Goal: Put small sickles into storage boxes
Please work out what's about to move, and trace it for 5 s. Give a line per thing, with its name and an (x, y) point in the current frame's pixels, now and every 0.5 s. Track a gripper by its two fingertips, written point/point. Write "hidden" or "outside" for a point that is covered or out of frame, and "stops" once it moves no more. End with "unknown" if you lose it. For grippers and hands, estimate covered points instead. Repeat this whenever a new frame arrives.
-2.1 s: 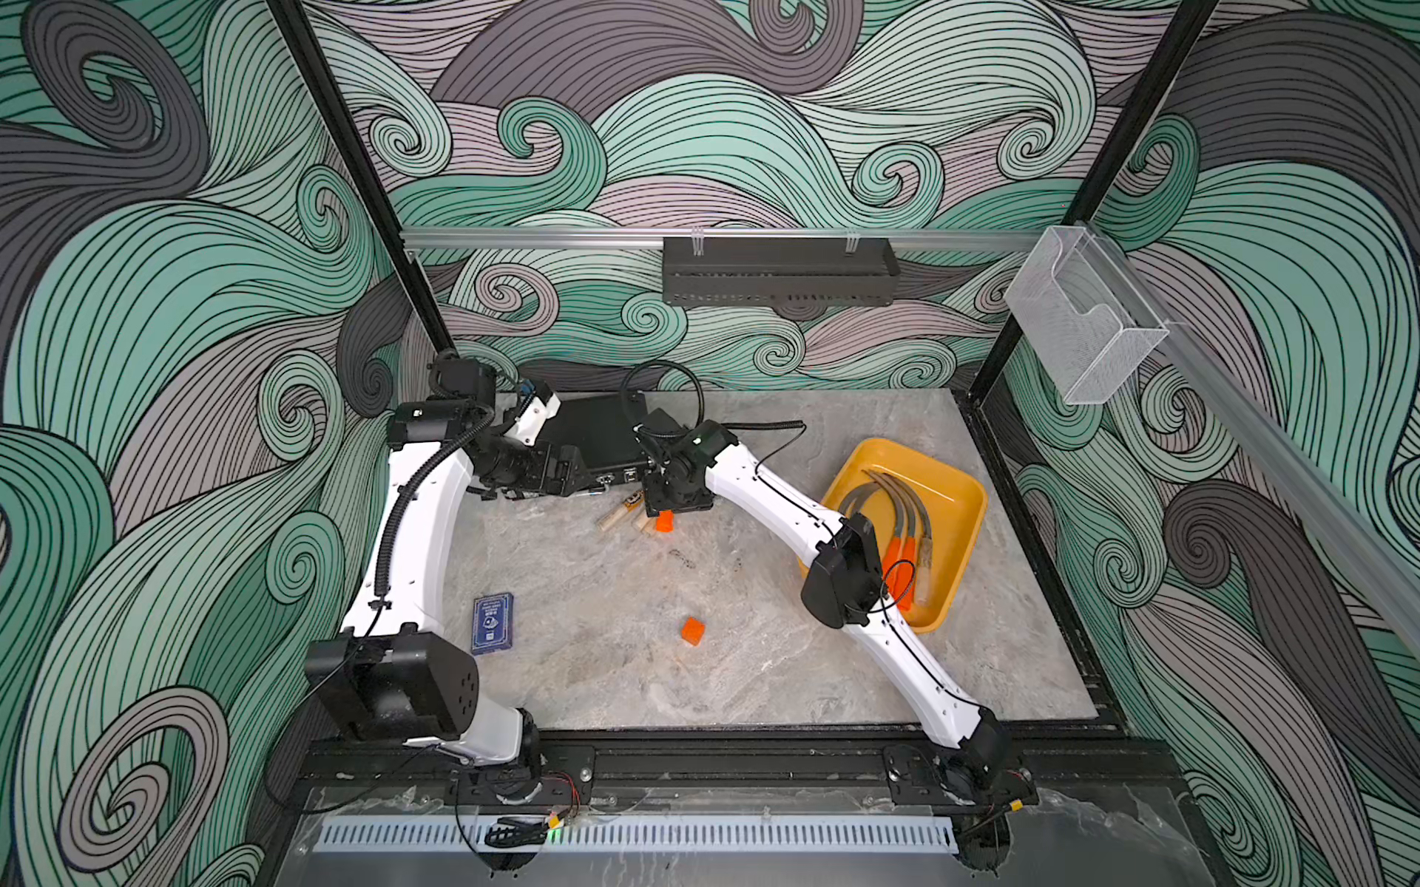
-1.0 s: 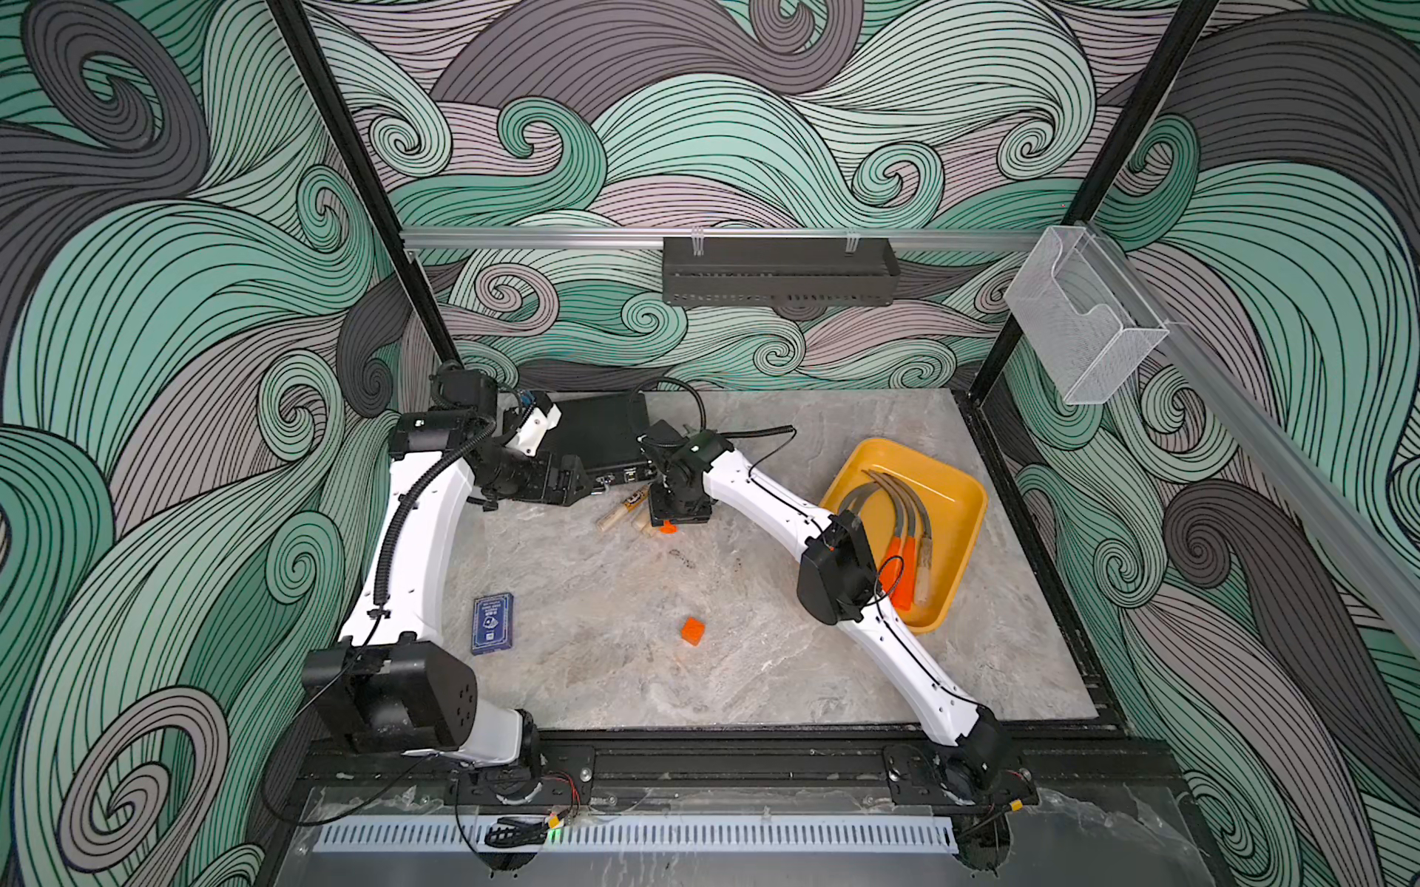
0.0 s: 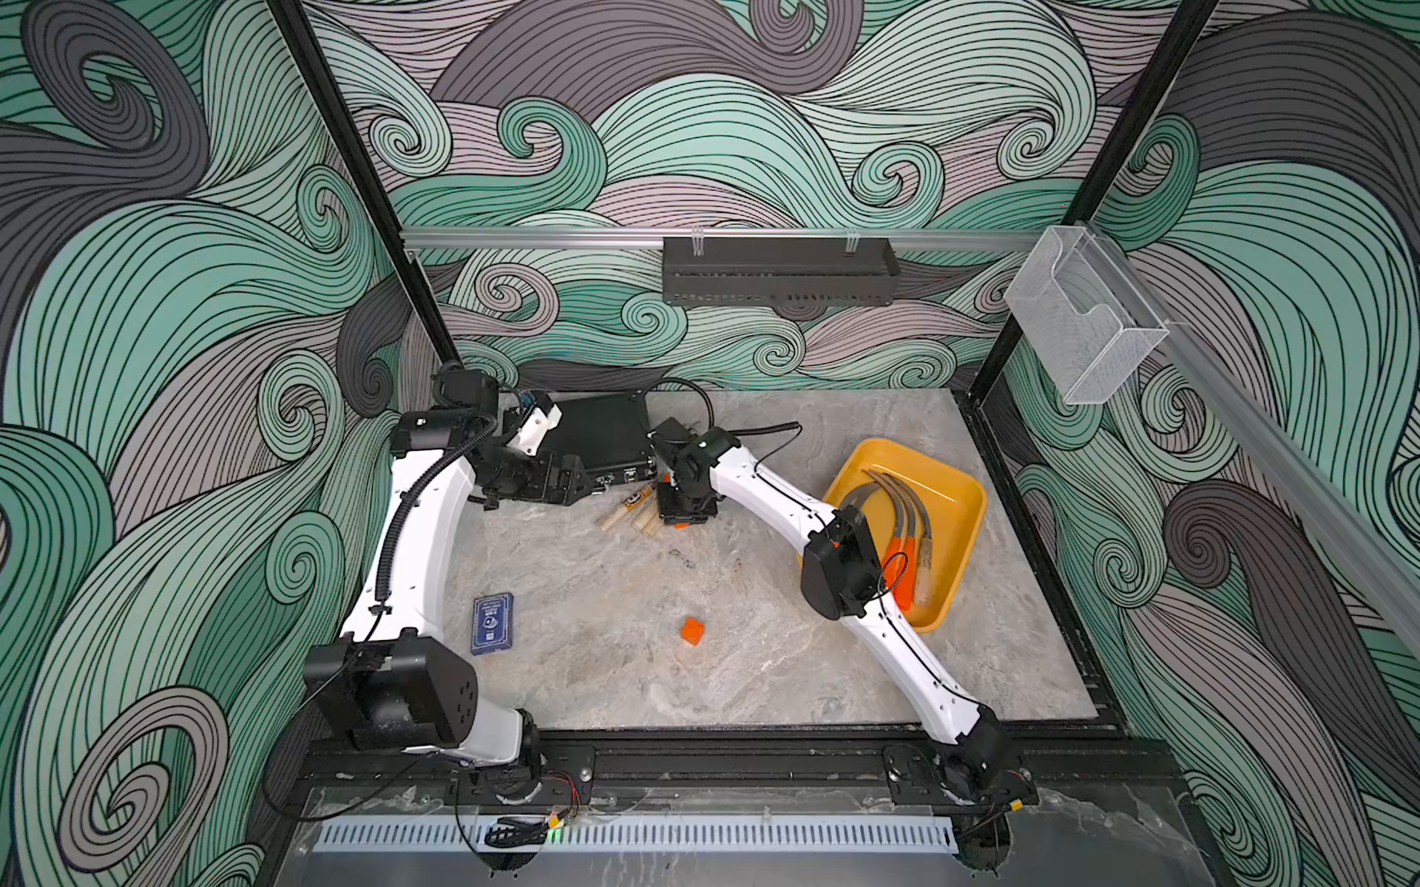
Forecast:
orange-handled sickle: (681, 481) (681, 481) (683, 475) (679, 472) (677, 463) (663, 450) (654, 441) (662, 428) (704, 428) (764, 438) (811, 466)
robot's left gripper: (536, 486)/(589, 489) (536, 485)/(588, 488) (534, 485)/(587, 488) (534, 484)/(587, 487) (534, 483)/(587, 486) (534, 481)/(586, 485) (533, 481)/(586, 484) (531, 478)/(585, 482) (523, 456)/(579, 463) stops
robot's right gripper: (668, 522)/(683, 521) (669, 526)/(683, 525) (671, 508)/(684, 509) (665, 506)/(677, 509) (670, 491)/(681, 498) (661, 479)/(668, 486) (661, 468)/(666, 474) (669, 455)/(673, 462) (695, 449)/(698, 456) (766, 477)/(768, 485) (850, 518)/(851, 527)

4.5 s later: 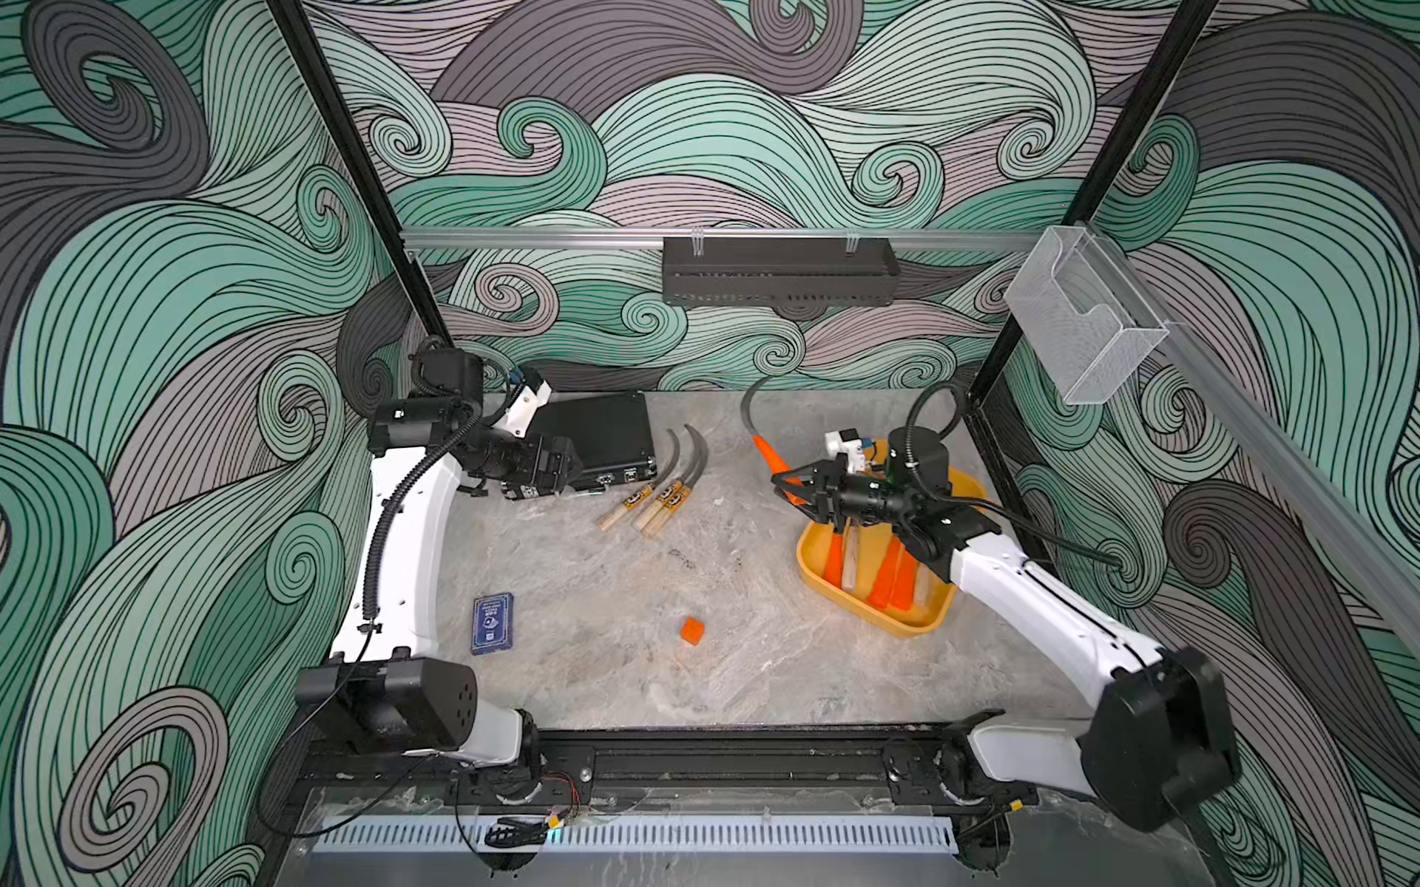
orange-handled sickle: (768, 439) (814, 468) (861, 497) (872, 516) (874, 508) (870, 509) (866, 528) (884, 534) stops
robot's right gripper: (772, 480)/(774, 487) (853, 520)/(853, 529) (866, 537)/(867, 546) (866, 535)/(868, 545) (870, 525)/(873, 534) (866, 526)/(869, 535) (862, 556)/(870, 572) (868, 566)/(884, 586) (834, 536)/(852, 552) (751, 519)/(787, 544) (702, 534)/(734, 562)

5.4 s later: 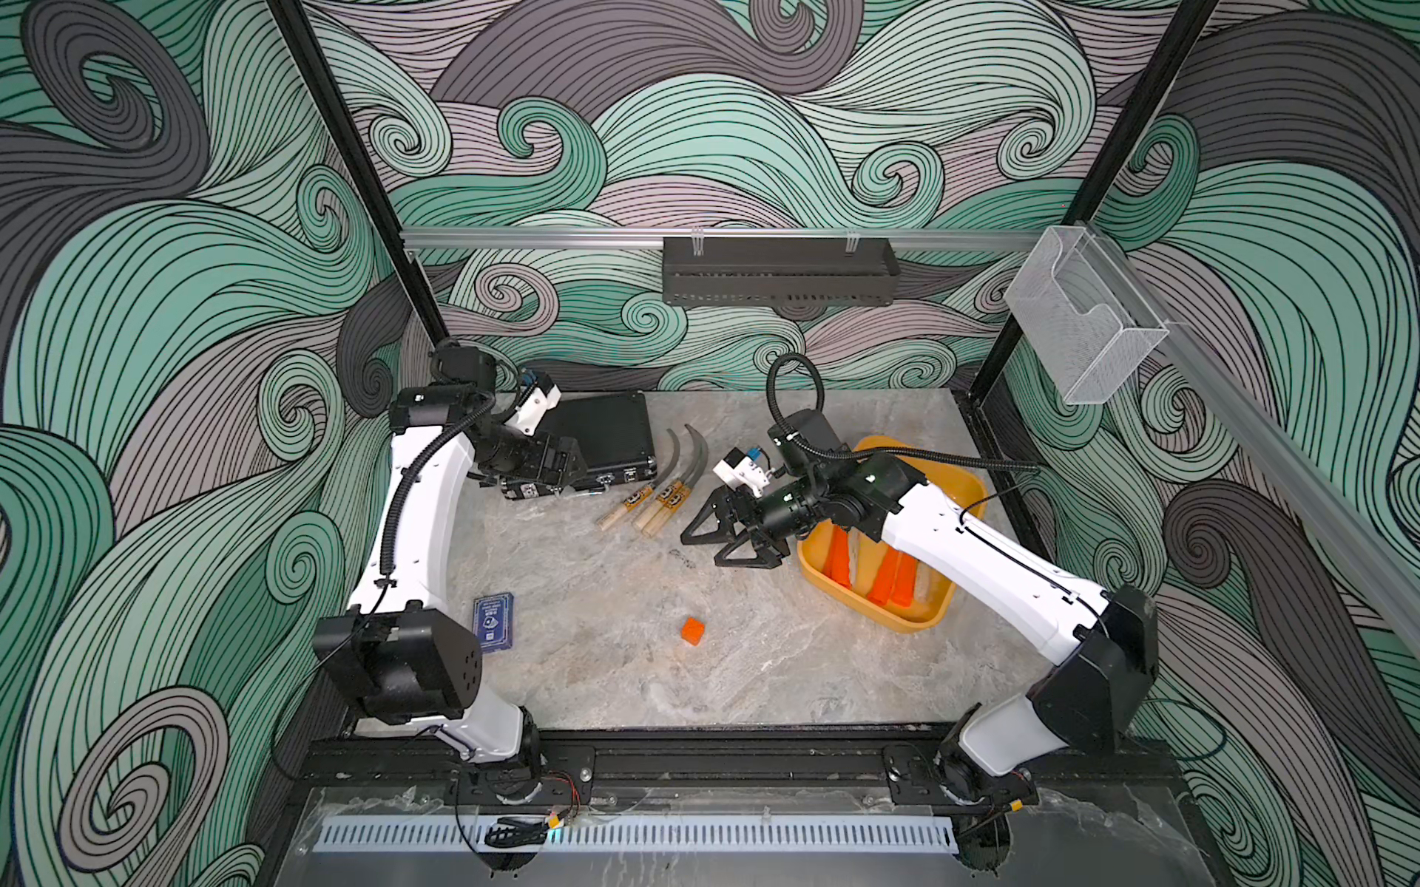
robot's left gripper: (531, 463)/(583, 471) (523, 466)/(578, 472) (513, 479)/(570, 477) (512, 480)/(569, 477) (517, 482)/(572, 480) (519, 483)/(574, 482) stops
robot's right gripper: (683, 540)/(714, 560) (679, 561)/(696, 565) (683, 518)/(709, 517) (687, 507)/(717, 501) (678, 503)/(710, 498) (665, 493)/(699, 489) (664, 499)/(697, 496) (660, 499)/(694, 495) (663, 506)/(696, 503) (689, 521)/(720, 518) (720, 529)/(748, 527)

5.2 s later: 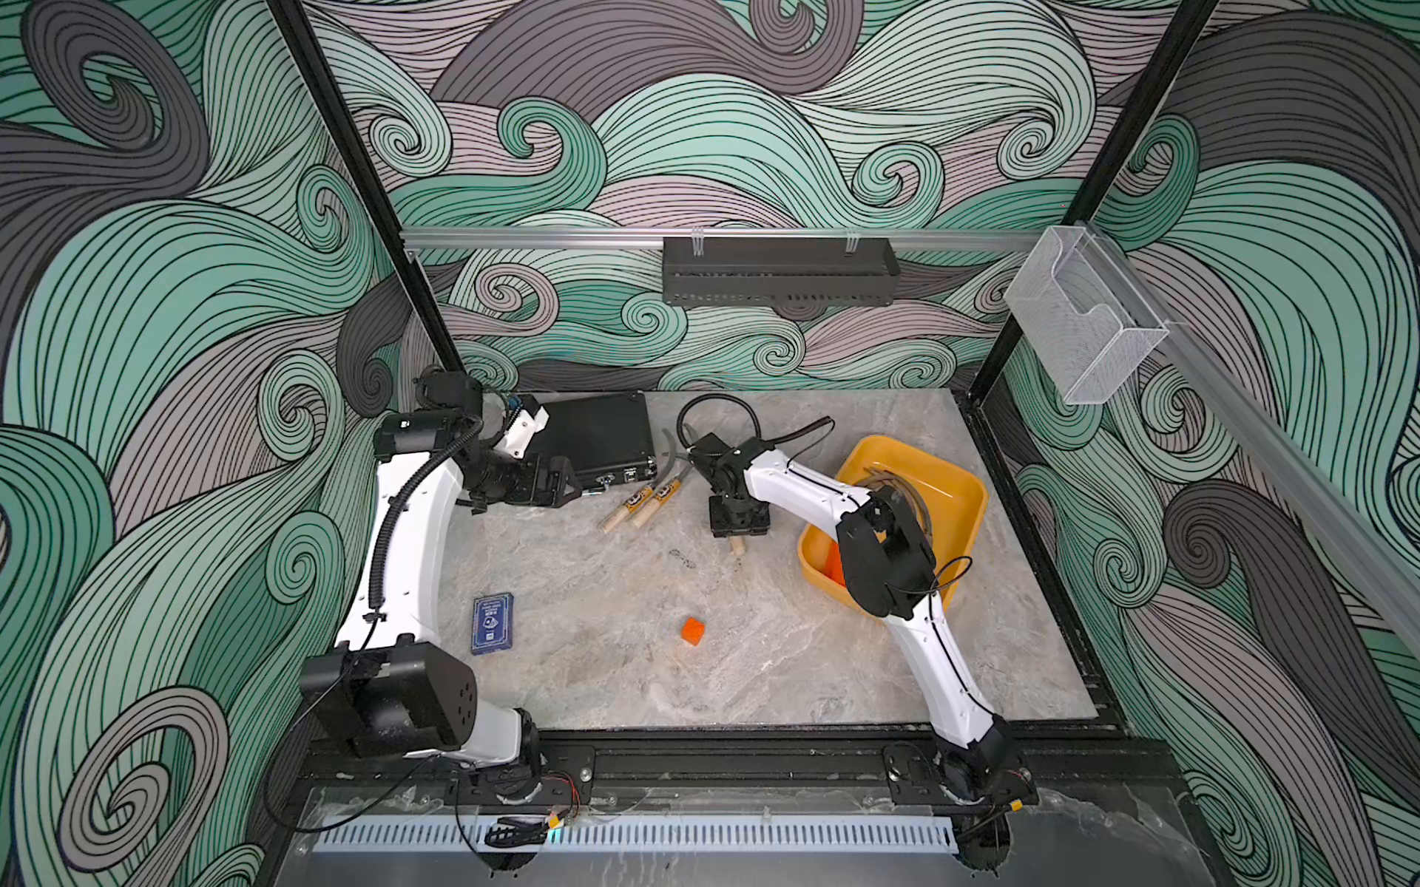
wooden-handled sickle: (719, 490) (734, 490) (736, 489) (754, 468) (751, 456) (769, 466) (792, 481) (808, 470) (823, 462) (836, 463) (849, 465)
robot's left gripper: (525, 490)/(578, 491) (526, 490)/(579, 491) (526, 487)/(579, 489) (525, 483)/(578, 485) (523, 476)/(576, 480) (520, 451)/(573, 458) (531, 433)/(582, 446) (534, 443)/(585, 456) (557, 435)/(604, 446) (568, 435)/(612, 444) (581, 453)/(623, 462)
robot's right gripper: (727, 533)/(751, 532) (738, 536)/(754, 535) (745, 537)/(756, 536) (763, 510)/(774, 510) (757, 506)/(768, 508) (771, 534)/(782, 539) (798, 541)/(806, 549) (810, 515)/(817, 524) (815, 506)/(822, 515) (813, 493)/(817, 503) (835, 497)/(838, 508)

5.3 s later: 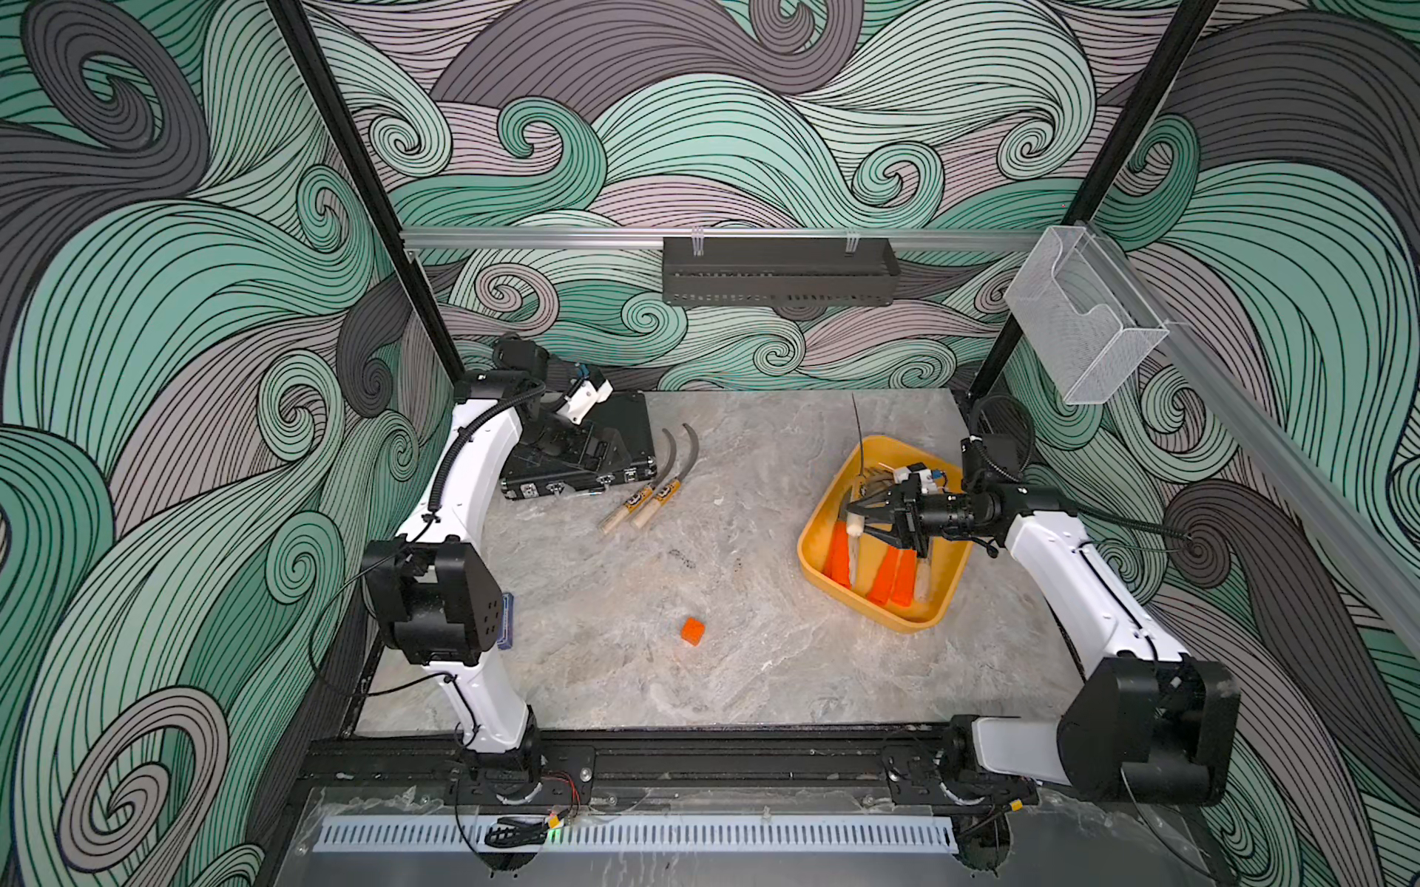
wooden-handled sickle: (856, 466) (892, 478) (912, 484) (920, 500) (914, 517) (905, 526) (896, 534) stops
robot's left gripper: (588, 452)/(629, 463) (600, 445)/(640, 458) (601, 442)/(641, 454) (603, 441)/(643, 453) (611, 452)/(650, 463) (614, 457)/(653, 469) (617, 459)/(657, 471) (626, 476)/(664, 489) (631, 491)/(668, 506) (642, 496)/(676, 509) (646, 502)/(676, 514)
robot's right gripper: (847, 510)/(850, 521) (872, 518)/(876, 530) (898, 531)/(907, 539) (909, 550)/(919, 558) (903, 563)/(915, 569) (899, 569)/(912, 574) (895, 568)/(913, 575) (896, 540)/(915, 548) stops

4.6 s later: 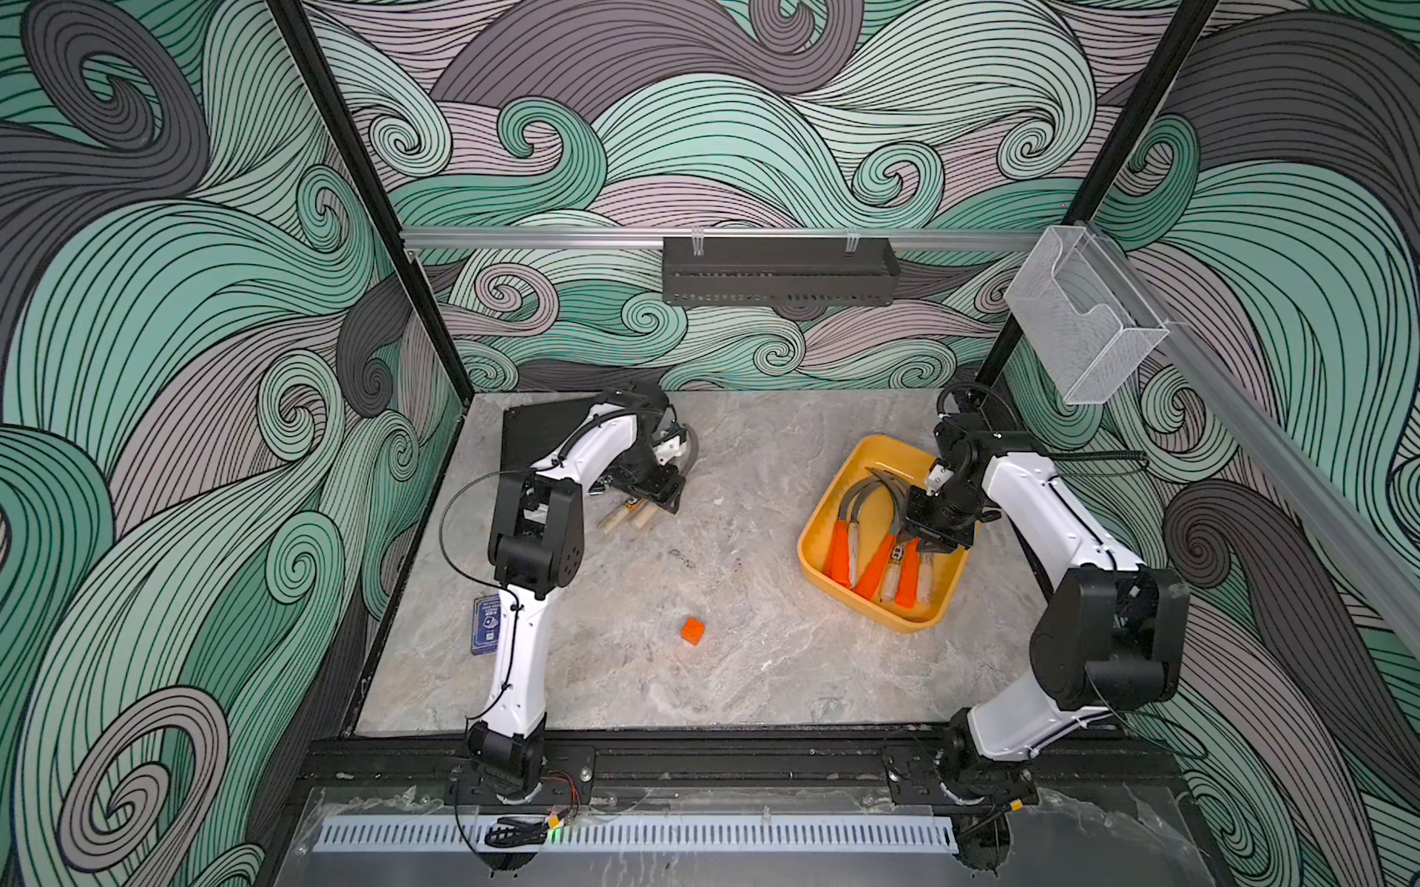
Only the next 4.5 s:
wooden-handled sickle: (672, 477) (672, 477) (673, 477) (674, 478) (676, 479) (686, 475) (701, 468) (738, 455) (793, 445) (840, 458)
robot's left gripper: (643, 498)/(676, 511) (644, 505)/(675, 517) (645, 511)/(670, 522) (651, 511)/(665, 517) (655, 510)/(665, 515) (664, 498)/(674, 502) (674, 495)/(684, 500) (709, 493)/(718, 498) (759, 484)/(768, 491) (806, 491)/(815, 498)
robot's right gripper: (898, 540)/(916, 548) (899, 542)/(916, 550) (901, 542)/(918, 550) (903, 543)/(919, 551) (903, 546)/(920, 553) (904, 539)/(921, 546) (918, 516)/(935, 524) (940, 514)/(957, 524) (955, 522)/(973, 533) (957, 546)/(975, 557)

